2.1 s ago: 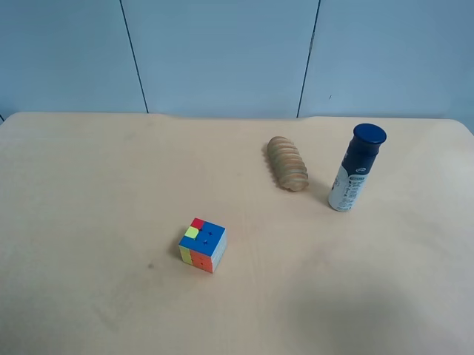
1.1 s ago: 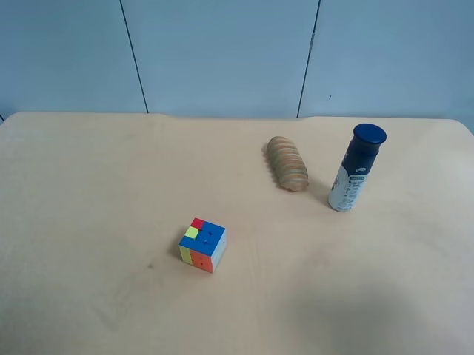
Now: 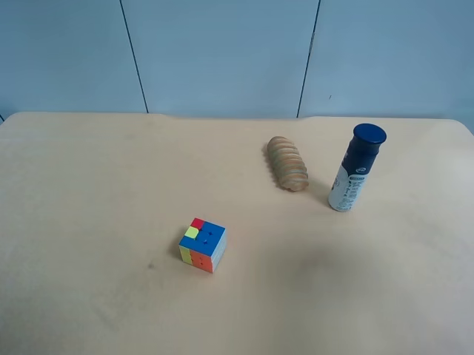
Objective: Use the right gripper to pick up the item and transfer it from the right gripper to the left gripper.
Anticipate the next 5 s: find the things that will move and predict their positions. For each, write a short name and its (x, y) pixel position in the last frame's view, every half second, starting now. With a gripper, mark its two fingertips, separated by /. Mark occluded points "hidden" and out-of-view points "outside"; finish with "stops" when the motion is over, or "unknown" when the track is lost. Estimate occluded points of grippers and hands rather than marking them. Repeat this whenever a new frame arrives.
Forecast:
blue and white bottle: (356, 169) (356, 169) (356, 169) (356, 169) (356, 169) (357, 169) (352, 157) (339, 129) (288, 125) (218, 121) (165, 107)
right gripper: outside (461, 77)/(473, 68) (420, 107)/(447, 95) (380, 137)/(421, 122) (340, 168)/(396, 149) (347, 167)/(385, 153) (346, 154)/(374, 145) (335, 126)/(364, 120) (285, 122)/(316, 115) (214, 113)/(249, 109) (162, 93)/(204, 93)

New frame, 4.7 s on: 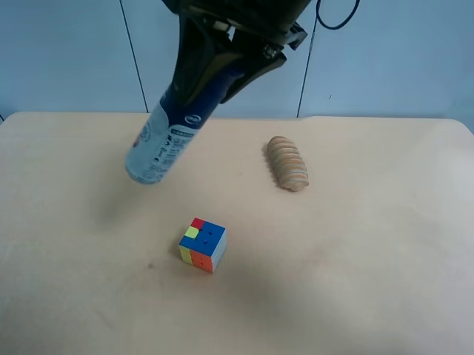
blue and white bottle: (188, 115) (149, 101) (148, 101) (144, 103) (134, 111) (124, 118) (124, 121) (128, 126) stops
left gripper: outside (24, 263)/(2, 195) (80, 225)/(52, 158) (122, 198)/(89, 131) (131, 200)/(97, 128) (140, 201)/(104, 126) (141, 189)/(109, 133) (137, 176)/(113, 142) (137, 179)/(114, 143) stops
right gripper: (183, 104)/(221, 102) (147, 85)/(192, 86) (145, 85)/(191, 86) (142, 87)/(187, 88) (132, 96)/(176, 98) (122, 104)/(166, 107) (117, 101)/(163, 106) (109, 96)/(168, 104) (116, 67)/(195, 82) (154, 19)/(248, 38) (333, 4)/(411, 8)

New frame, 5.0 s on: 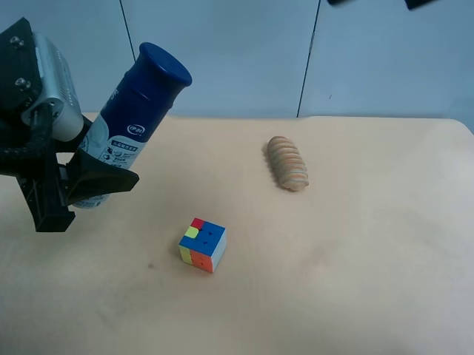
blue and white bottle: (131, 125) (131, 125) (131, 125) (131, 125) (131, 125) (131, 124) (122, 103) (129, 114) (145, 152) (114, 160) (98, 172)
left gripper: (138, 180)/(114, 145) (138, 180)/(114, 145) (138, 180)/(114, 145) (138, 180)/(114, 145) (138, 180)/(114, 145) (138, 180)/(114, 144) (133, 158)/(107, 129) (139, 160)/(111, 138) (150, 186)/(123, 169) (121, 188)/(96, 174) (106, 197)/(82, 183)
right gripper: (333, 4)/(411, 8) outside (464, 299)/(473, 333) (465, 297)/(473, 331) outside outside outside outside outside outside outside

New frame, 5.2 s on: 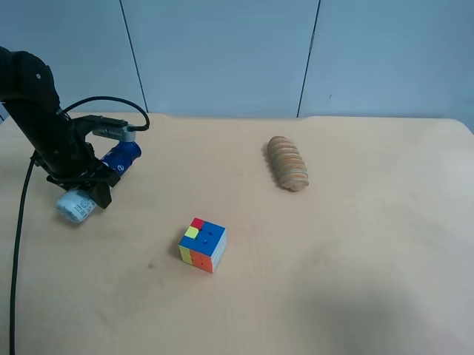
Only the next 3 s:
blue and white bottle: (98, 182) (110, 194) stops
left gripper: (107, 206)/(82, 192) (118, 202)/(71, 189) (77, 157)/(34, 144) (13, 152)/(0, 141) outside outside outside

